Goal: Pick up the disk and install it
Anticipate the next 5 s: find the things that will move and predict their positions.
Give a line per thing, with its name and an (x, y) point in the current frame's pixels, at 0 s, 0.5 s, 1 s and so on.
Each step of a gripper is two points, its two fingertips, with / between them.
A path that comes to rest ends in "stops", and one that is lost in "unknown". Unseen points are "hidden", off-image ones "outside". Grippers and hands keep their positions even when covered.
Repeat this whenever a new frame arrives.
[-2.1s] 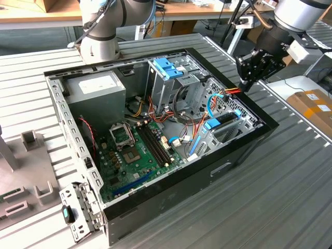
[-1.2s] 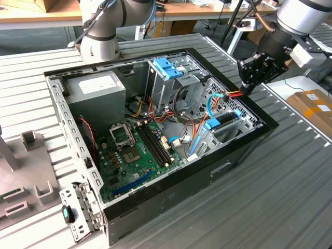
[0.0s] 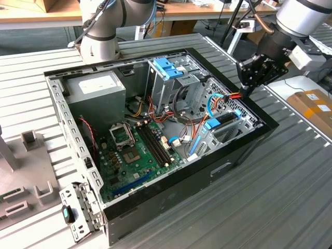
black SATA power connector: (244, 96) (244, 96) (244, 96) (243, 96) (243, 97) (242, 97) (242, 98) (241, 98) (240, 99) (239, 101) (237, 102)
gripper: (242, 93)/(244, 93) (243, 93)/(245, 93) (243, 93)/(245, 93) (243, 93)/(246, 93) (244, 93)/(246, 93) (244, 93)/(247, 93) (244, 93)/(247, 94) (242, 94)/(244, 95) (240, 96)/(243, 96) (239, 97)/(241, 98) (237, 99)/(239, 99)

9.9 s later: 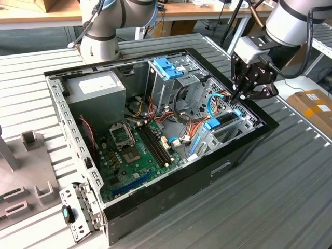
black SATA power connector: (232, 99) (232, 102) (232, 105) (231, 108) (229, 110) stops
gripper: (236, 97)/(237, 99) (237, 100)/(239, 102) (235, 103)/(237, 105) (233, 105)/(235, 107) (232, 108)/(234, 110) stops

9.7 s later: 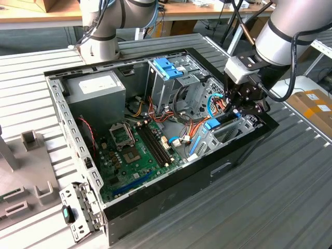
gripper: (229, 112)/(231, 114) (229, 113)/(230, 115) (228, 113)/(230, 115) (228, 112)/(231, 116) (228, 110)/(232, 116) (229, 106)/(234, 112) (232, 108)/(232, 108) (234, 105)/(234, 106) (236, 104)/(237, 105) (236, 108)/(236, 108) (232, 111)/(232, 112)

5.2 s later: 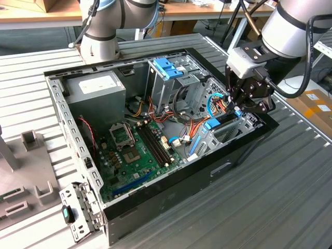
gripper: (231, 111)/(232, 112) (232, 111)/(232, 112) (232, 111)/(232, 111) (232, 111)/(232, 111) (232, 111)/(232, 111) (232, 110)/(232, 111) (230, 106)/(235, 113) (228, 97)/(233, 104) (224, 93)/(229, 99) stops

